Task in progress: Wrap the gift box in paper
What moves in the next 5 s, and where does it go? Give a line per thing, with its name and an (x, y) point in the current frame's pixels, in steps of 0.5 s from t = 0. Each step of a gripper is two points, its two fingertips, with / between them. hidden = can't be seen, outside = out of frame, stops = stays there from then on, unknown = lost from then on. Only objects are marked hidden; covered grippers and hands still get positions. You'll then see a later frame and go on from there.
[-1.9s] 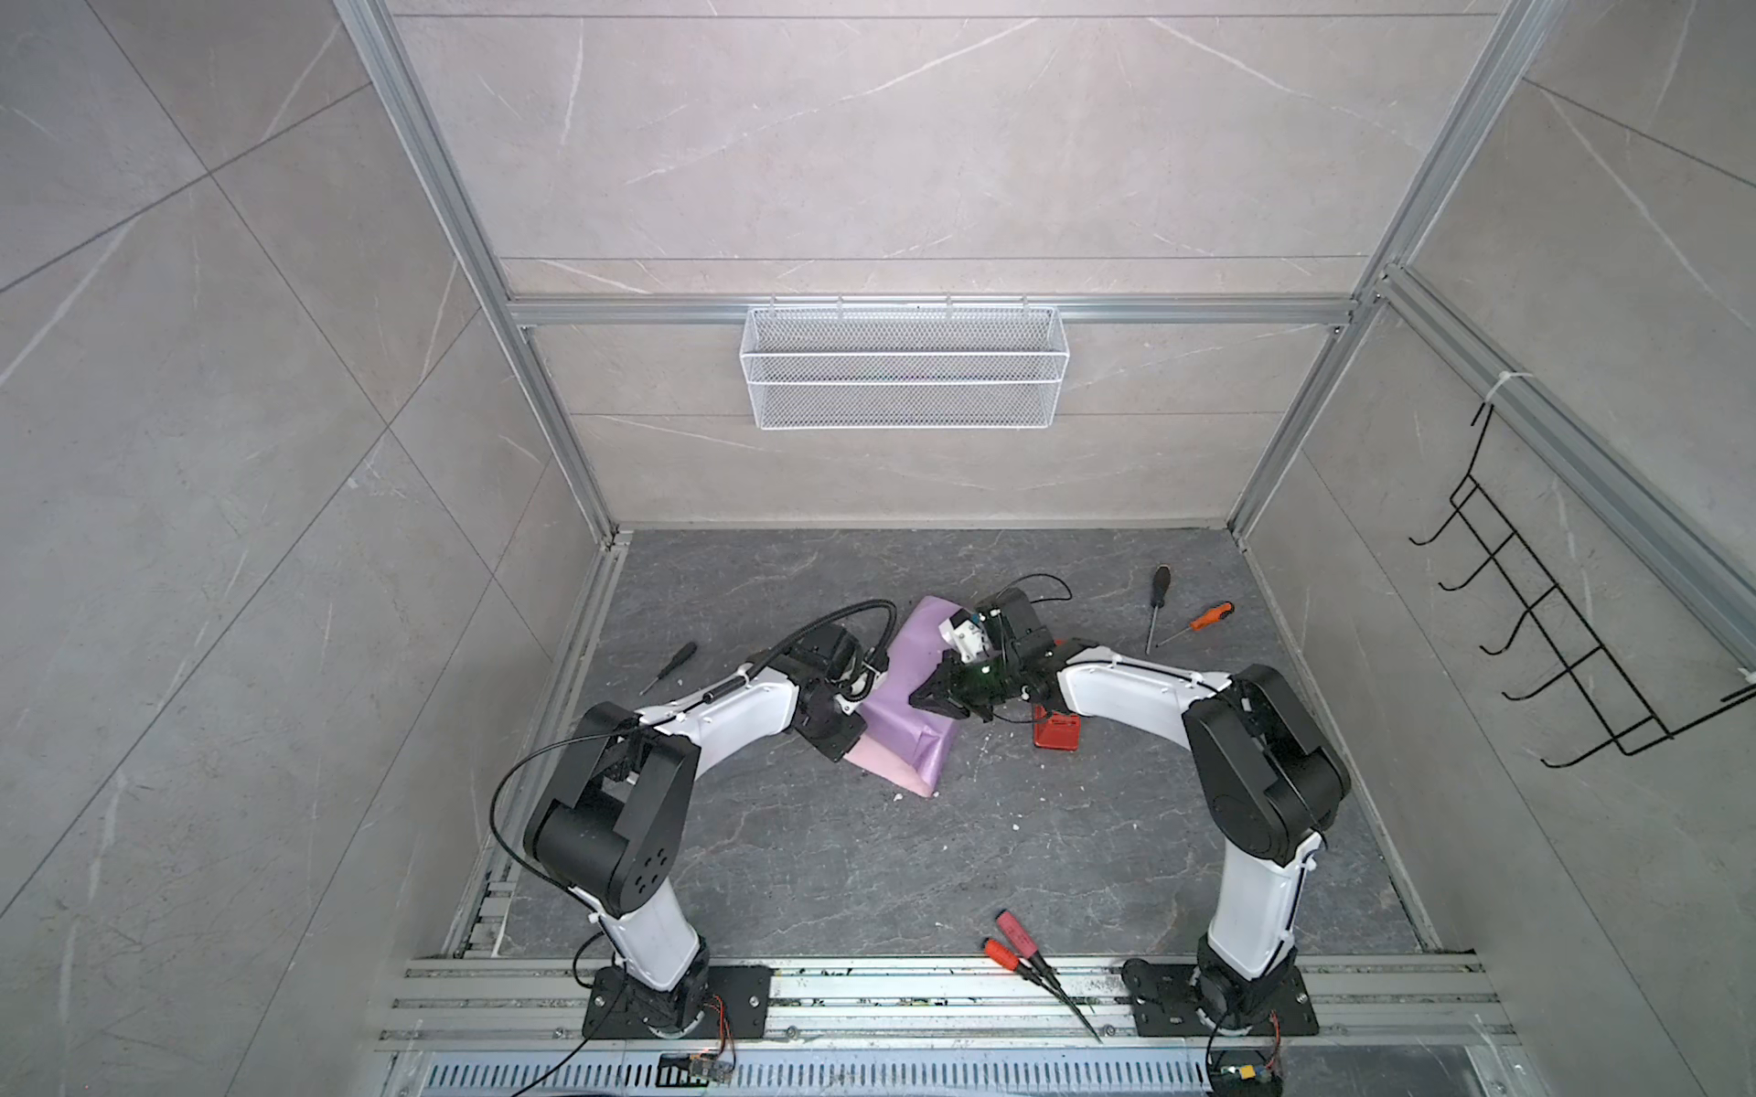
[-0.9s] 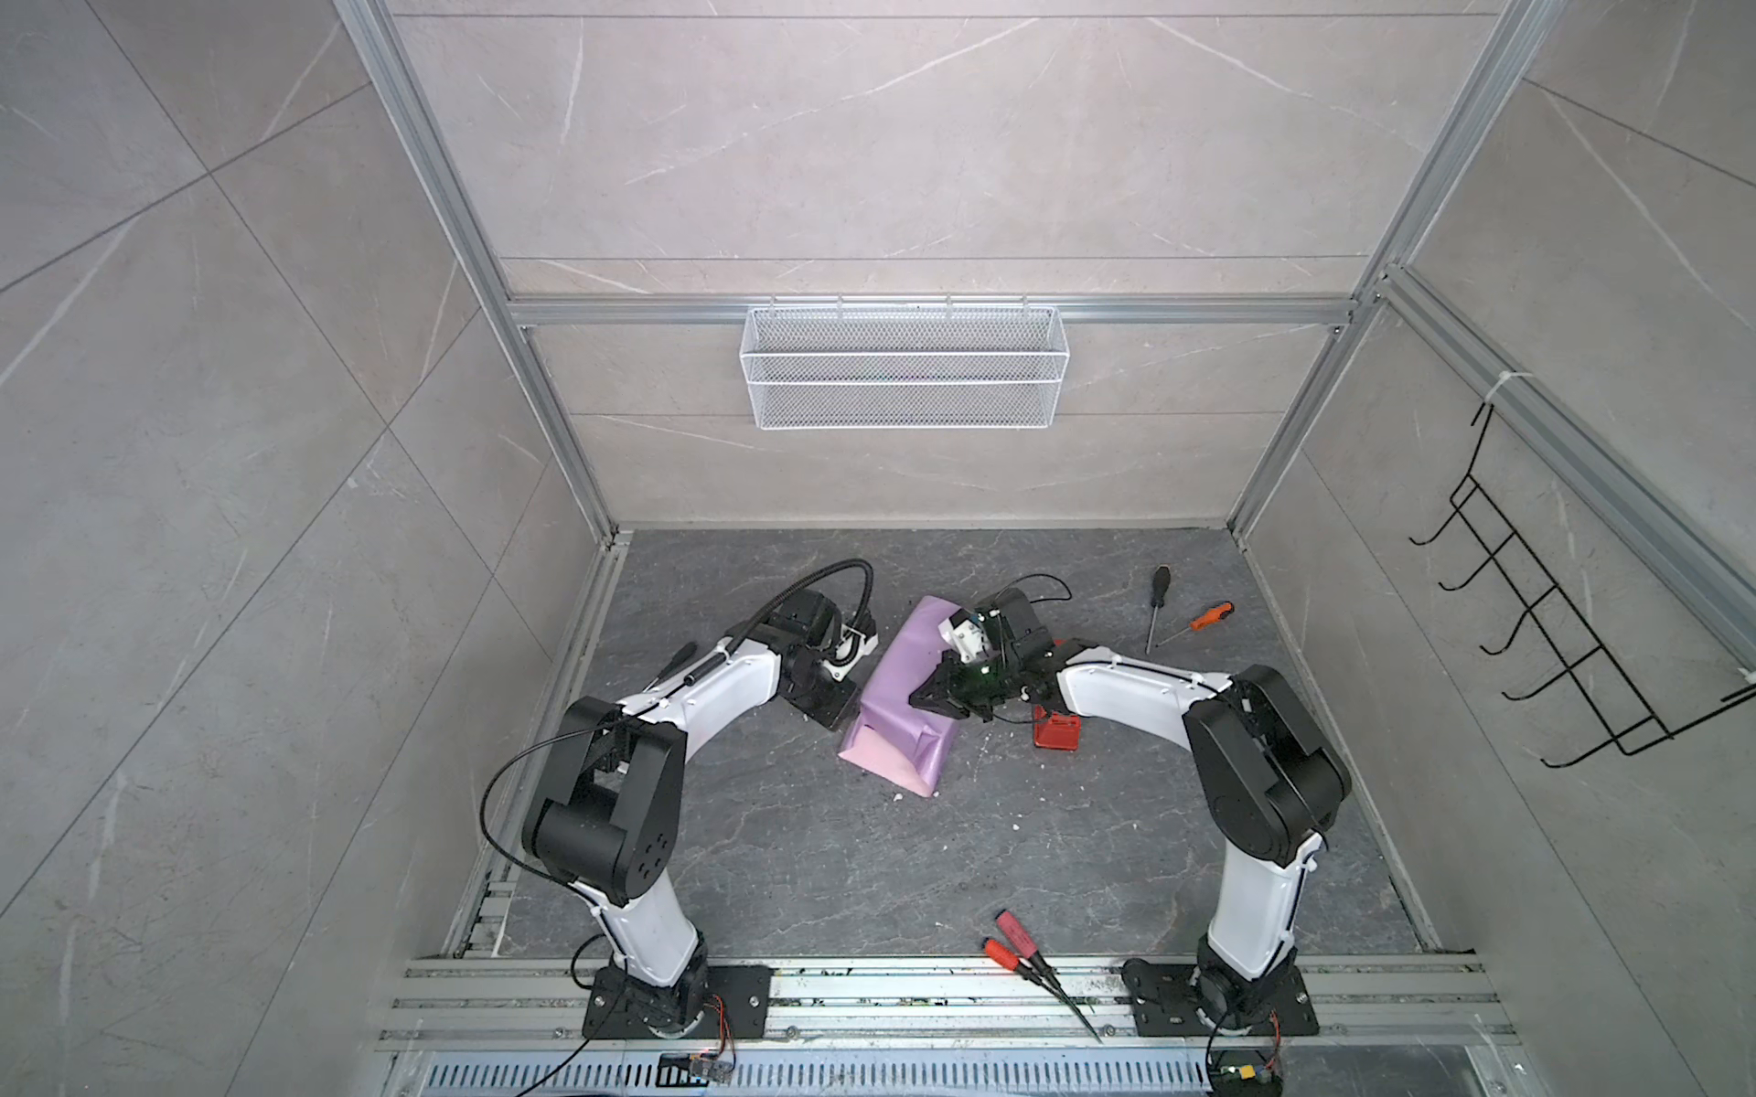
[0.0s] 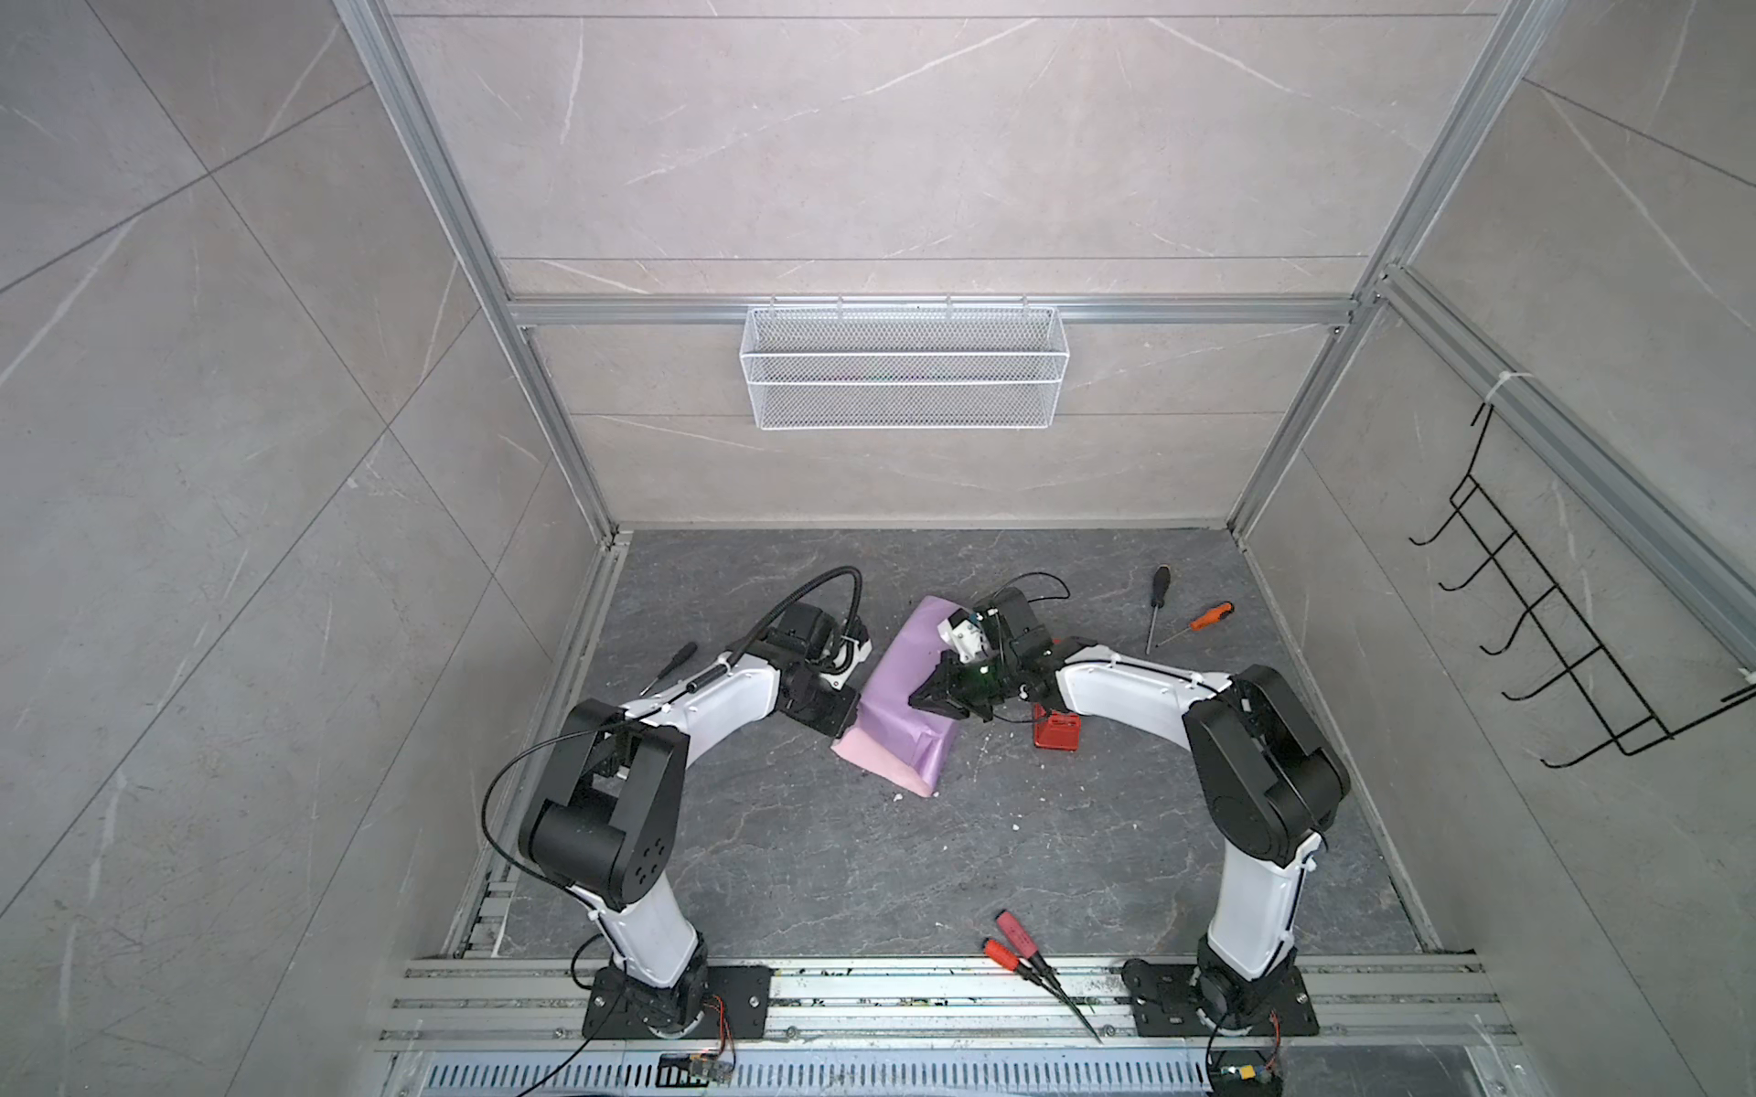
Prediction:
robot's left gripper: (844, 714)/(855, 719) (858, 727)/(868, 732) (860, 726)/(862, 727) (845, 702)/(869, 715) (832, 717)/(846, 725) (840, 728)/(856, 738) (842, 728)/(846, 731) (828, 709)/(853, 724) (790, 690)/(819, 697) (818, 720)/(846, 724) (829, 728)/(854, 726)

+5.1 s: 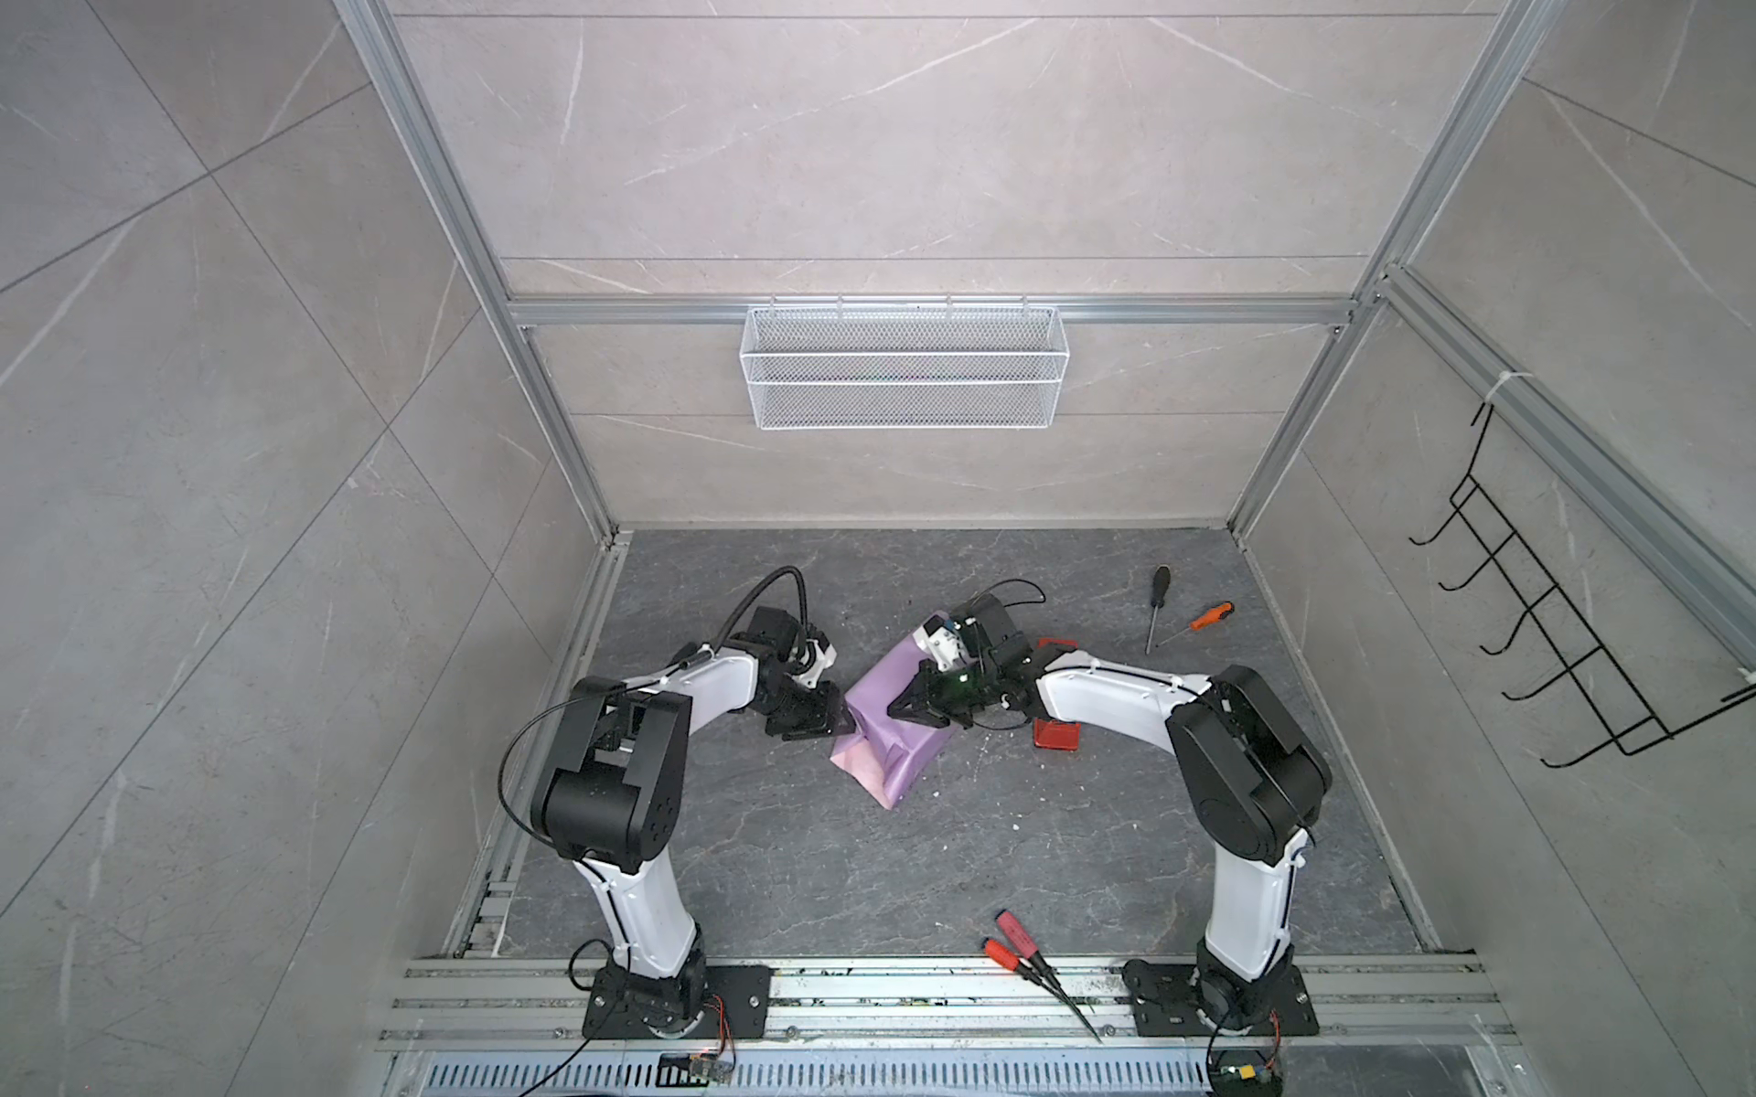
robot's left gripper: (830, 732)/(855, 729) (849, 738)/(858, 735) (845, 733)/(858, 727) (847, 731)/(854, 728) (802, 705)/(817, 697) (826, 724)/(827, 723) (854, 730)/(856, 729) stops

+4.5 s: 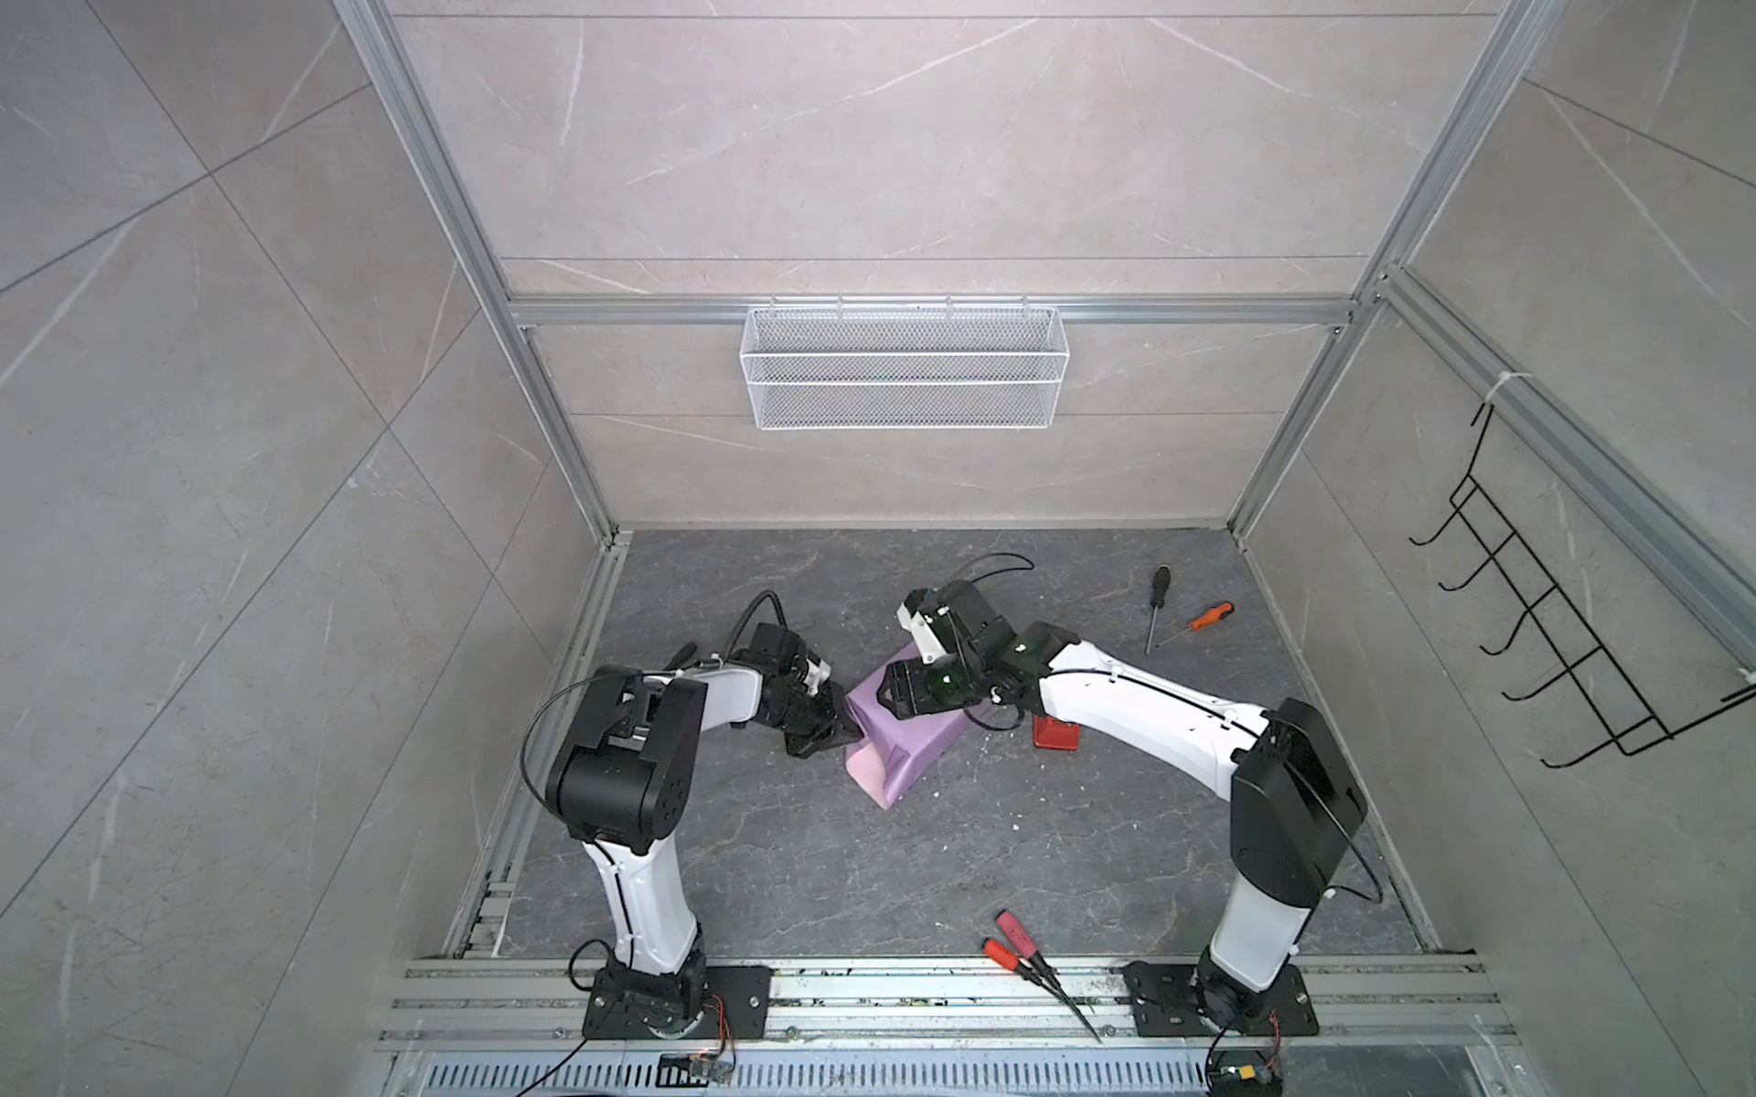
robot's left gripper: (860, 736)/(861, 735) (860, 736)/(862, 735) (860, 736)/(862, 735) (860, 736)/(862, 735) (851, 723)/(852, 722) (853, 740)/(854, 739) (852, 747)/(853, 746) (842, 766)/(843, 765) (819, 768)/(824, 765) (806, 661)/(833, 653) (810, 690)/(837, 682)
robot's right gripper: (879, 697)/(919, 690) (861, 727)/(903, 691) (856, 726)/(895, 688) (858, 720)/(894, 684) (860, 716)/(896, 684) (862, 712)/(899, 681) (862, 713)/(899, 681) (860, 713)/(898, 680) (876, 699)/(917, 667) (968, 708)/(1008, 697) (982, 717)/(1020, 713)

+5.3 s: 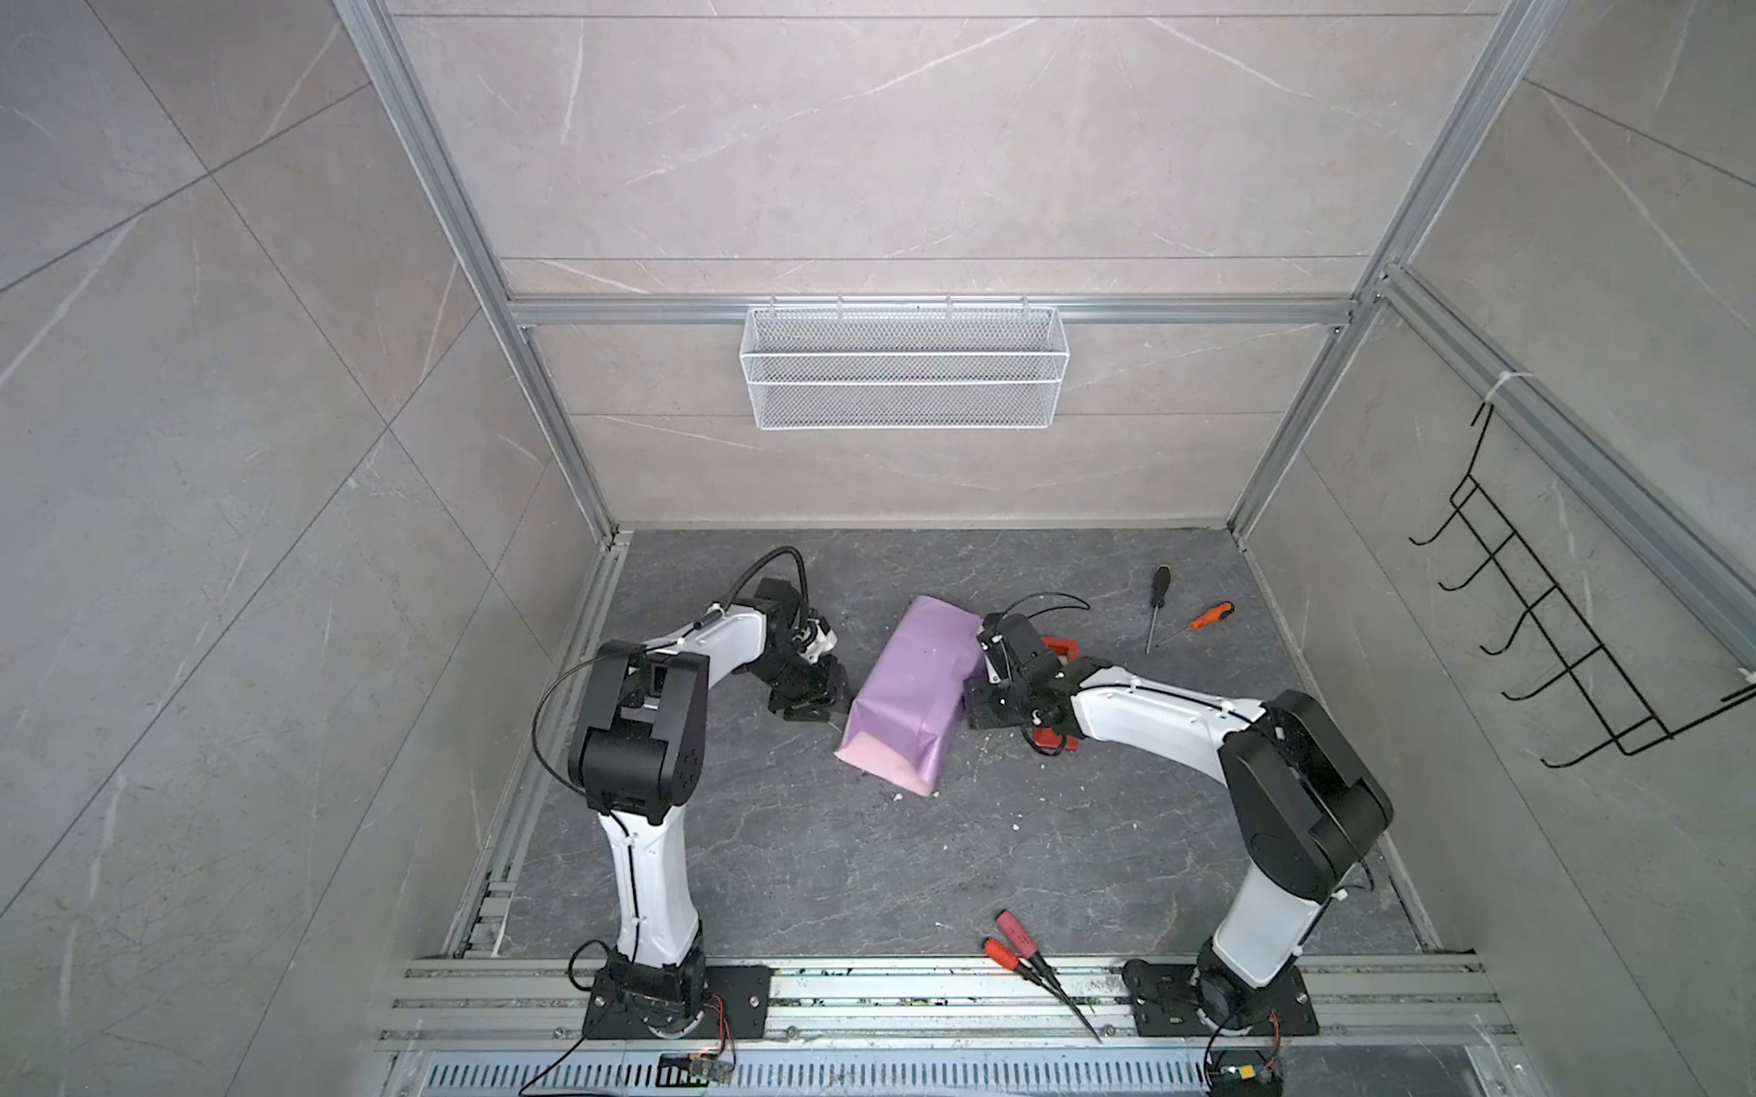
robot's left gripper: (829, 717)/(856, 710) (820, 722)/(848, 717) (859, 651)/(866, 653) (839, 694)/(852, 702) (820, 762)/(825, 768) (837, 775)/(837, 777) (846, 774)/(844, 781) (865, 750)/(862, 760) (881, 752)/(879, 763) (876, 742)/(876, 750) (882, 743)/(882, 748)
robot's right gripper: (964, 703)/(1000, 700) (949, 703)/(984, 699) (980, 748)/(1011, 744) (961, 726)/(996, 720) (916, 683)/(917, 683) (918, 708)/(918, 708) stops

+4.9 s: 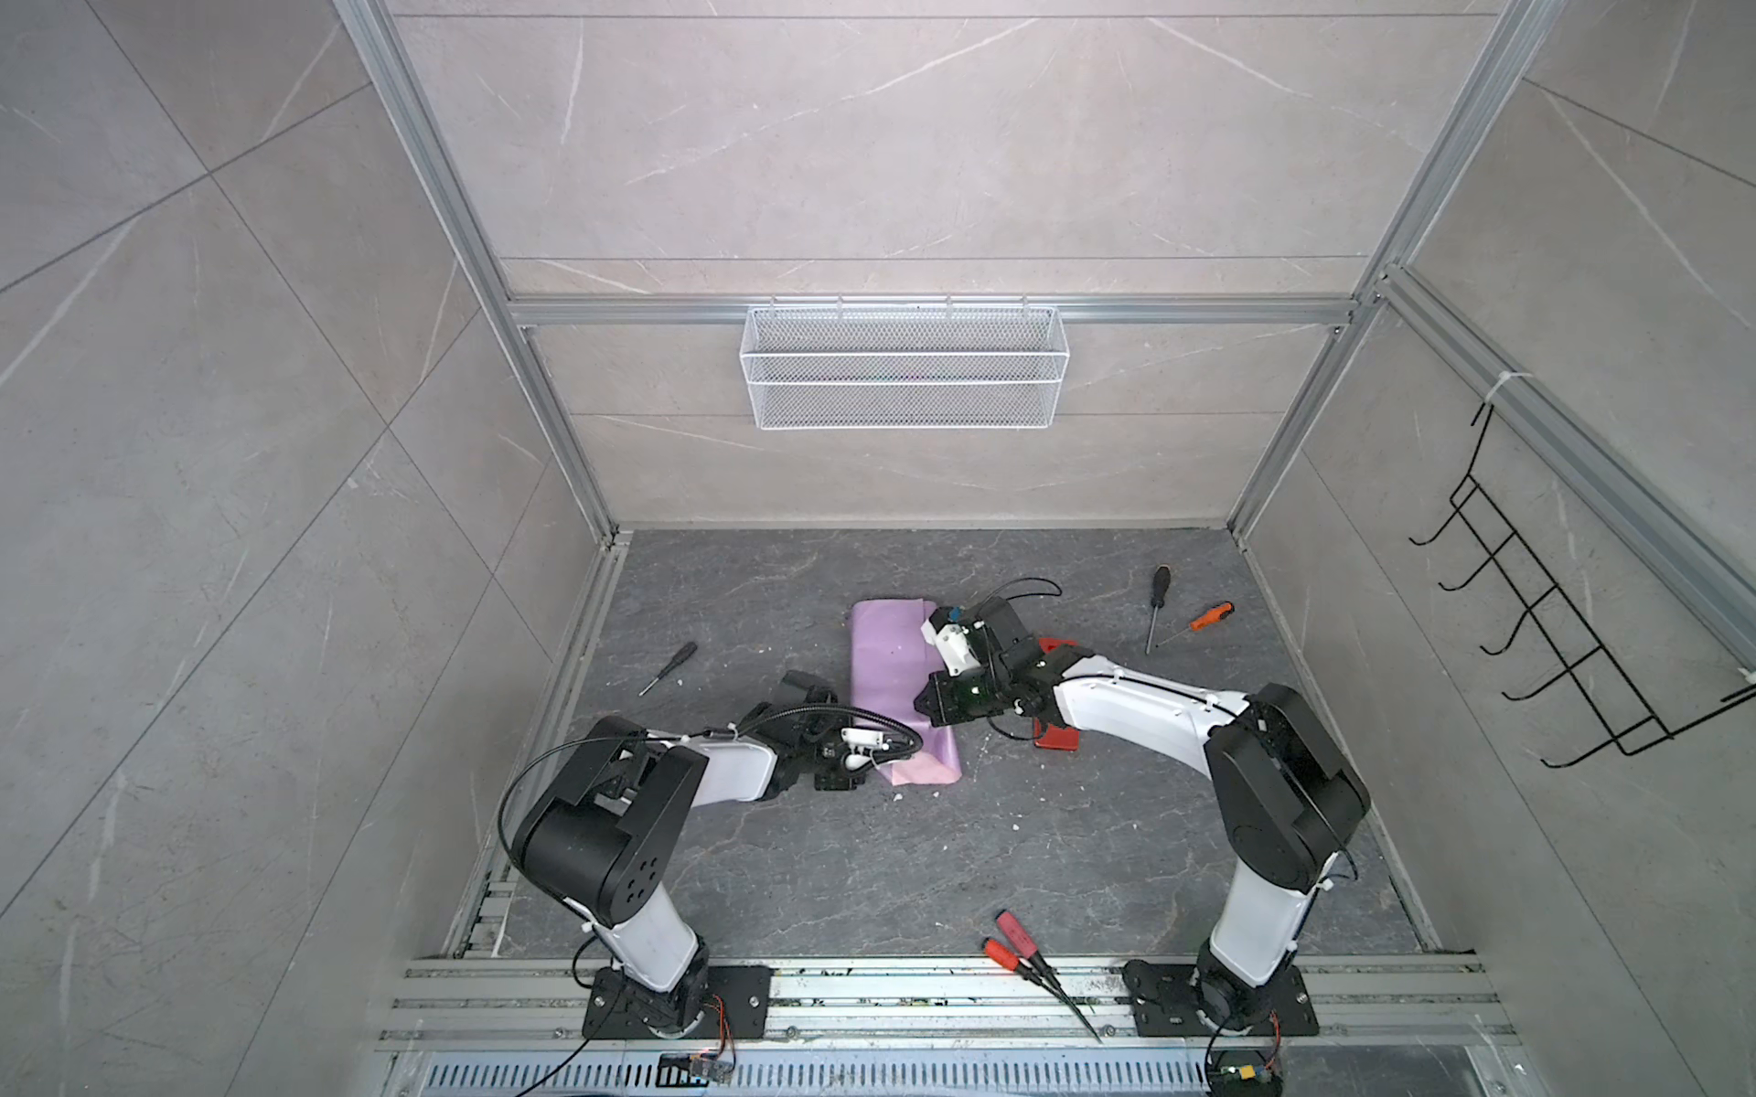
robot's left gripper: (880, 744)/(880, 751) (883, 737)/(884, 738) (879, 739)/(879, 741) (878, 739)/(879, 741) (878, 739)/(878, 741) (878, 739)/(878, 740) (879, 737)/(879, 739) (883, 731)/(883, 744) (902, 689)/(905, 721) (919, 681)/(927, 749) (917, 683)/(927, 739)
robot's right gripper: (917, 707)/(918, 707) (917, 706)/(918, 706) (946, 712)/(947, 712) (979, 783)/(980, 783) (925, 746)/(926, 746) stops

